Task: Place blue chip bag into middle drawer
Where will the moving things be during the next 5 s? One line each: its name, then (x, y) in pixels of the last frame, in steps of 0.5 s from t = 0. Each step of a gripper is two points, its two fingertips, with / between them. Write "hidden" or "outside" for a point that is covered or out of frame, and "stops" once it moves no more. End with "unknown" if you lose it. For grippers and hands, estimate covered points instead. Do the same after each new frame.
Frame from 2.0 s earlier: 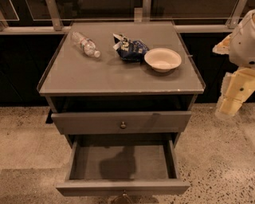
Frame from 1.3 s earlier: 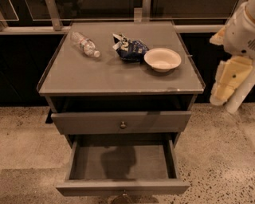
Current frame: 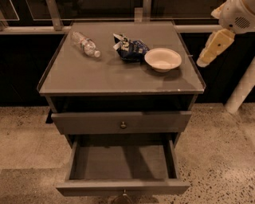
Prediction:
robot gripper: (200, 64)/(212, 14) (189, 54)/(201, 11) (172, 53)/(181, 19) (173, 51)/(183, 16) (169, 52)/(180, 18) (158, 54)/(169, 23) (149, 55)/(159, 27) (141, 59)/(150, 31) (135, 62)/(143, 35) (131, 63)/(138, 39) (131, 61)/(136, 42)

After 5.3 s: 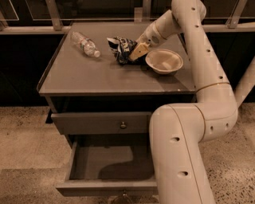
blue chip bag: (127, 51) (127, 51) (125, 51) (124, 43) (126, 36) (126, 36) (125, 33) (124, 29) (123, 24) (121, 22) (117, 15)
white bowl: (164, 61) (164, 62) (165, 63) (166, 60) (164, 57) (164, 57) (162, 57) (160, 57) (157, 57) stops
robot gripper: (131, 59)/(134, 44) (131, 57)/(133, 47) (130, 57)/(132, 48) (131, 49)/(132, 41) (133, 41)/(134, 33) (133, 41)/(134, 33) (132, 38)/(133, 31) (130, 35)/(131, 27) (129, 31)/(129, 23) (127, 29)/(128, 20) (124, 24)/(125, 15)

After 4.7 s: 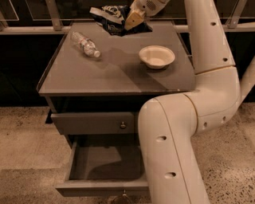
blue chip bag: (120, 22) (116, 13) (114, 7) (117, 11) (126, 23) (134, 33) (137, 37) (130, 39) (126, 42) (124, 44) (125, 41)
robot gripper: (126, 28)/(127, 20) (122, 22)/(124, 13) (118, 16)/(120, 8) (121, 20)/(122, 12) (129, 30)/(130, 24) (136, 40)/(137, 35) (138, 43)/(139, 39) (132, 45)/(133, 40) (127, 48)/(129, 44) (124, 50)/(127, 47) (124, 46)/(127, 45)

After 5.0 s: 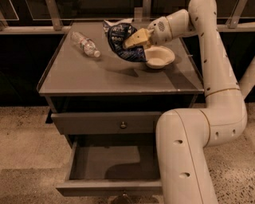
blue chip bag: (125, 41) (123, 50) (124, 49) (141, 28) (158, 12) (155, 16) (150, 29) (142, 43) (141, 48) (138, 71) (136, 93)
robot gripper: (124, 46)/(127, 45) (122, 53)/(125, 52) (123, 53)/(126, 53) (140, 30)/(143, 34) (154, 8)/(157, 16) (151, 14)/(154, 22) (146, 34)/(148, 39) (139, 48)/(141, 53) (137, 53)/(140, 57) (135, 74)/(137, 80) (132, 95)/(134, 102)

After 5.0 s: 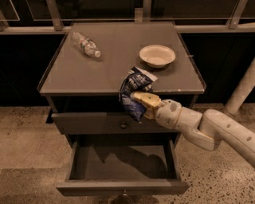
blue chip bag: (136, 93) (132, 107) (129, 120) (126, 133) (124, 146) (124, 152) (125, 153) (130, 151) (131, 150) stops
robot gripper: (132, 95)/(134, 102) (129, 108)/(130, 117) (126, 122)/(125, 131) (123, 135)/(122, 146) (121, 148)/(120, 159) (121, 153)/(119, 163) (122, 154)/(122, 164) (127, 151)/(127, 160) (129, 150)/(129, 159) stops

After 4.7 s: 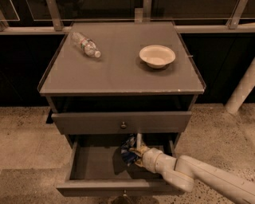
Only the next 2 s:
robot gripper: (130, 149)/(130, 158) (130, 149)/(130, 158) (130, 147)/(130, 158) (131, 143)/(131, 161) (134, 133)/(134, 171)

